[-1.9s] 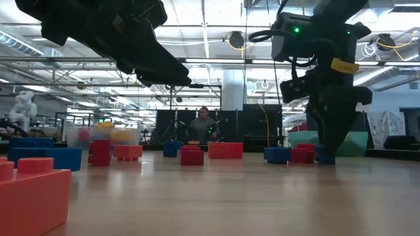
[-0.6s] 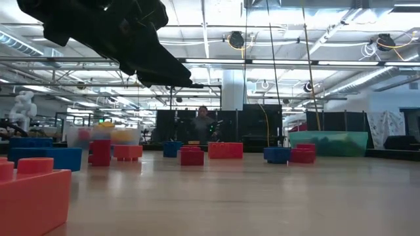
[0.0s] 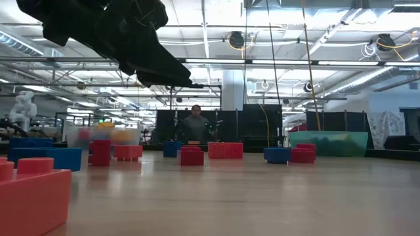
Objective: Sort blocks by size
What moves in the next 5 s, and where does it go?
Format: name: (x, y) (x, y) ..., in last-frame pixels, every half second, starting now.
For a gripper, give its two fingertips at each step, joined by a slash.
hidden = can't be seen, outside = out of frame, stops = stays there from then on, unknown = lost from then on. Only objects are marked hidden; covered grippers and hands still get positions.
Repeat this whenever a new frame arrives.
small blue block: (274, 153) (274, 153) (274, 153) (274, 153) (274, 153) (274, 153) (274, 153) (307, 125) (350, 90) hidden hidden
robot's left gripper: (192, 85)/(190, 77) (192, 85)/(190, 76) (191, 85)/(188, 75) (191, 84)/(188, 75) (181, 101)/(175, 96) (174, 110)/(167, 107) (178, 111)/(173, 108) (178, 112)/(174, 110) (178, 112)/(173, 111) (178, 112)/(173, 111) (180, 110)/(176, 107)
robot's right gripper: outside outside outside (320, 83)/(328, 82) (261, 110)/(274, 110) (267, 151)/(284, 146) (271, 158)/(281, 155) (283, 153)/(286, 151) (305, 104)/(307, 105) outside outside

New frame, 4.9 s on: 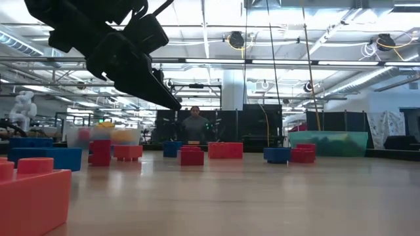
small red block: (191, 157) (191, 157) (191, 157) (191, 157) (191, 157) (194, 151) (199, 142) (203, 132) hidden hidden hidden
robot's left gripper: (180, 110)/(176, 108) (179, 111)/(175, 107) (176, 112)/(173, 107) (158, 97)/(154, 93) (121, 94)/(117, 94) (119, 90)/(114, 89) (120, 89)/(116, 88) (119, 90)/(115, 89) (122, 90)/(118, 89) (124, 91)/(121, 90) (117, 88)/(112, 86)
robot's right gripper: outside outside outside (354, 35)/(359, 53) (175, 90)/(199, 105) (174, 154)/(199, 160) (181, 158)/(199, 160) (198, 131)/(209, 135) outside outside outside

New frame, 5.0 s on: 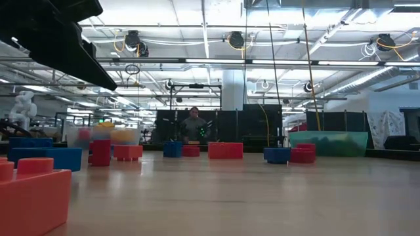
robot's left gripper: (117, 88)/(112, 86) (121, 86)/(118, 85) (140, 106)/(138, 109) (147, 102)/(145, 107) (152, 112)/(152, 116) (150, 115)/(148, 119) (147, 117)/(144, 120) (154, 112)/(153, 115) (160, 107)/(160, 109) stops
robot's right gripper: outside outside (315, 95)/(324, 88) (304, 134)/(312, 133) (300, 152)/(307, 150) (300, 155)/(302, 155) (327, 121)/(330, 123) outside outside outside (409, 42)/(414, 57)

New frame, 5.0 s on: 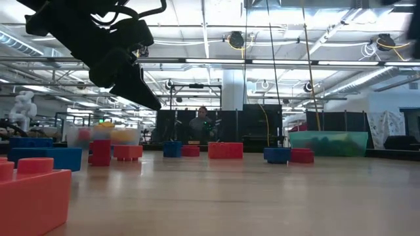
small orange-red block: (218, 150) (218, 150) (218, 150) (218, 150) (218, 150) (230, 122) (356, 43) hidden hidden hidden hidden
robot's left gripper: (160, 107)/(160, 109) (157, 107)/(156, 109) (157, 107)/(155, 108) (155, 114)/(155, 116) (155, 116)/(156, 119) (155, 117)/(156, 120) (158, 113)/(158, 116) (165, 108)/(166, 109) (170, 103)/(172, 102) stops
robot's right gripper: (409, 42)/(414, 57) (274, 76)/(277, 82) (231, 118)/(234, 118) (215, 142)/(216, 137) (216, 153)/(216, 150) (230, 123)/(230, 123) (357, 45)/(351, 52) outside outside outside (336, 73)/(344, 73)

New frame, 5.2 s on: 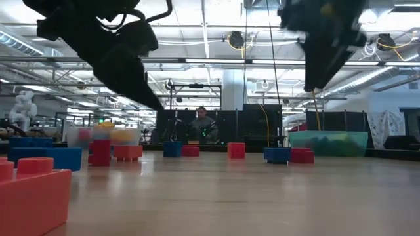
small red block: (302, 156) (302, 156) (302, 156) (314, 141) hidden hidden hidden hidden hidden hidden hidden
robot's left gripper: (163, 111)/(163, 111) (158, 116)/(157, 117) (159, 114)/(159, 115) (159, 115)/(158, 116) (159, 115)/(159, 115) (161, 113)/(161, 114) (161, 112)/(162, 113) (163, 110)/(164, 111) (164, 111)/(165, 111) (172, 126)/(173, 129) (204, 102)/(204, 100)
robot's right gripper: (310, 91)/(319, 89) (297, 147)/(308, 144) (297, 160)/(306, 157) (309, 154)/(314, 155) (397, 80)/(394, 94) outside outside outside (316, 73)/(329, 85) (265, 127)/(282, 132) (271, 162)/(288, 163)

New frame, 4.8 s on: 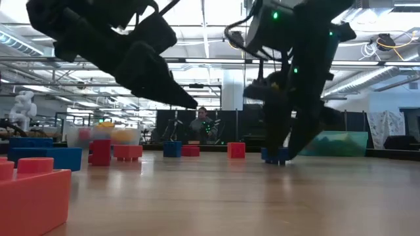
small blue block: (173, 149) (173, 149) (173, 149) (173, 149) (165, 150) (158, 151) (153, 150) (153, 150) (167, 127) (185, 99) (203, 71)
robot's left gripper: (198, 107)/(197, 107) (191, 106)/(192, 104) (182, 124)/(187, 121) (187, 126)/(189, 126) (180, 143)/(181, 146) (166, 139)/(163, 144) (154, 146)/(153, 151) (151, 154)/(152, 157) (175, 141)/(175, 139) (208, 79)/(205, 72) (211, 71)/(206, 63)
robot's right gripper: (270, 157)/(288, 158) (271, 159)/(281, 158) (296, 95)/(302, 102) outside outside outside (387, 48)/(393, 72) (364, 48)/(371, 71) (300, 79)/(304, 83) (226, 71)/(229, 62) (206, 77)/(207, 65)

